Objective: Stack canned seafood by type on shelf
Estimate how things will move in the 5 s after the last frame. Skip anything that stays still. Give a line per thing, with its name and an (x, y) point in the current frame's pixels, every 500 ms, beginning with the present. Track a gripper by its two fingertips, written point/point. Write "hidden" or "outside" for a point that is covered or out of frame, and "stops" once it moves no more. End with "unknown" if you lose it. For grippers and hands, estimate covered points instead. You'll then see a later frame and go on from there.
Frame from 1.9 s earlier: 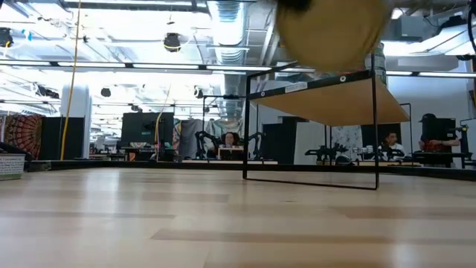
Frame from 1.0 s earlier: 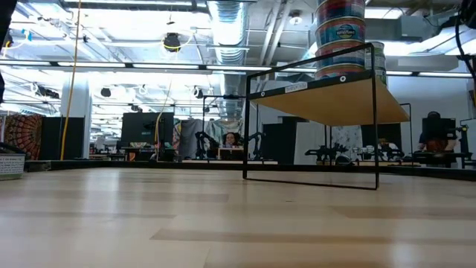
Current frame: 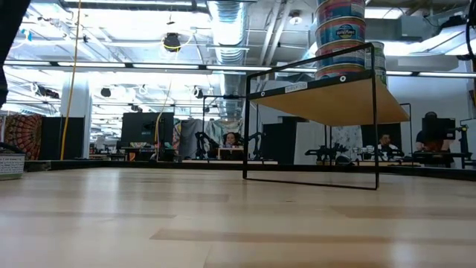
blue and pink Wild Planet can: (340, 79) (340, 79) (340, 79) (341, 79) (345, 81) (349, 82) stops
blue and pink Wild Planet can: (340, 57) (340, 57) (340, 57) (341, 57) (345, 58) (349, 59) stops

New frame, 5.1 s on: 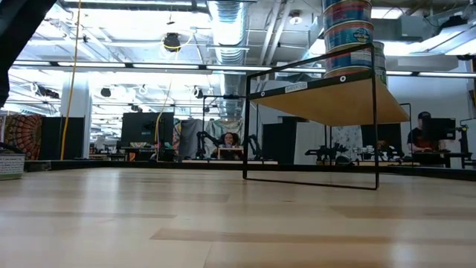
green Bumble Bee tuna can: (3, 167) (3, 167) (3, 167) (3, 167) (3, 167) (23, 168) (73, 170) (118, 172) (137, 173) (145, 169) (150, 157)
robot's left gripper: outside outside outside (189, 49)/(173, 40) (70, 116)/(64, 114) (8, 130)/(2, 134) (61, 158)/(53, 164) (158, 84)/(150, 81) (122, 147)/(101, 159) (128, 166)/(125, 170) (114, 178)/(114, 178)

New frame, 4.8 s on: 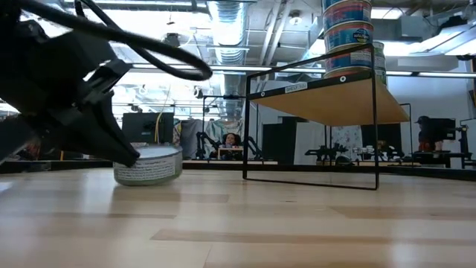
green Bumble Bee tuna can: (148, 165) (152, 145) (164, 162) (175, 180) (177, 183) (206, 180) (231, 177) (235, 162) (202, 149) (213, 175) (213, 175)
robot's left gripper: (124, 170)/(123, 170) (119, 165)/(119, 165) (140, 111)/(133, 114) (154, 94)/(103, 113) (146, 127)/(93, 146) (174, 147)/(147, 167) (205, 161)/(197, 169) (183, 178)/(183, 178) (169, 157)/(169, 157) (203, 127)/(203, 127) (201, 139)/(192, 147)

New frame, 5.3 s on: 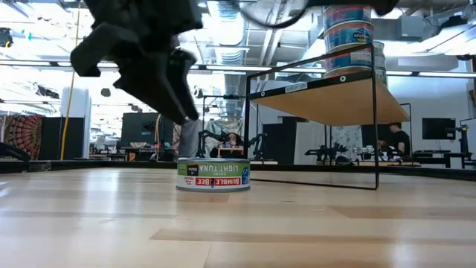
green Bumble Bee tuna can: (213, 175) (213, 175) (217, 175) (213, 175) (196, 158) (181, 137) (178, 139) (184, 151) (187, 150) (191, 151) (192, 151)
robot's left gripper: (195, 118)/(184, 122) (184, 136)/(177, 138) (184, 154)/(176, 154) (189, 166)/(180, 166) (179, 173)/(167, 178) (182, 172)/(170, 176) (178, 174)/(166, 178) (174, 166)/(162, 169) (177, 144)/(170, 148) (175, 94)/(164, 91) (186, 76)/(184, 67)
robot's right gripper: outside/(306, 14) (256, 80)/(264, 94) (257, 158)/(267, 162) (240, 203)/(255, 197) (199, 149)/(218, 148) (184, 127)/(205, 128) (174, 118)/(196, 121) (179, 128)/(200, 129) (178, 113)/(198, 116) (184, 82)/(203, 91) (228, 48)/(243, 62)

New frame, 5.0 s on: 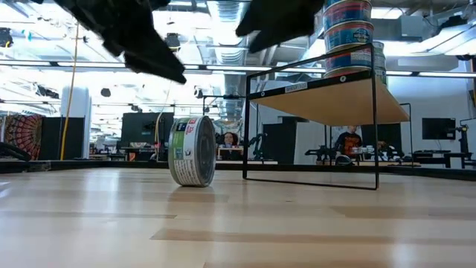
robot's left gripper: (186, 76)/(184, 67) (196, 81)/(207, 73) (194, 86)/(216, 81) (193, 109)/(219, 105) (183, 124)/(207, 124) (189, 115)/(213, 116) (198, 95)/(223, 92) (185, 100)/(225, 87) (179, 131)/(220, 128) (186, 136)/(199, 140) (198, 64)/(202, 64)
robot's right gripper: (228, 48)/(243, 62) outside outside outside outside outside outside outside outside outside outside

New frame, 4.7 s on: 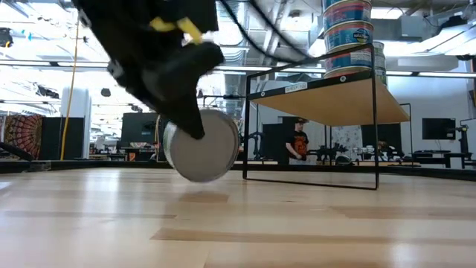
green Bumble Bee tuna can: (201, 145) hidden hidden hidden hidden hidden hidden (418, 3) (405, 3) (403, 0) (398, 0)
robot's left gripper: (188, 129)/(197, 134) outside outside outside outside outside outside (277, 8)/(269, 13) (281, 0)/outside outside outside
robot's right gripper: outside outside outside outside outside outside outside outside/(419, 3) outside/(401, 0) outside/(408, 3) outside

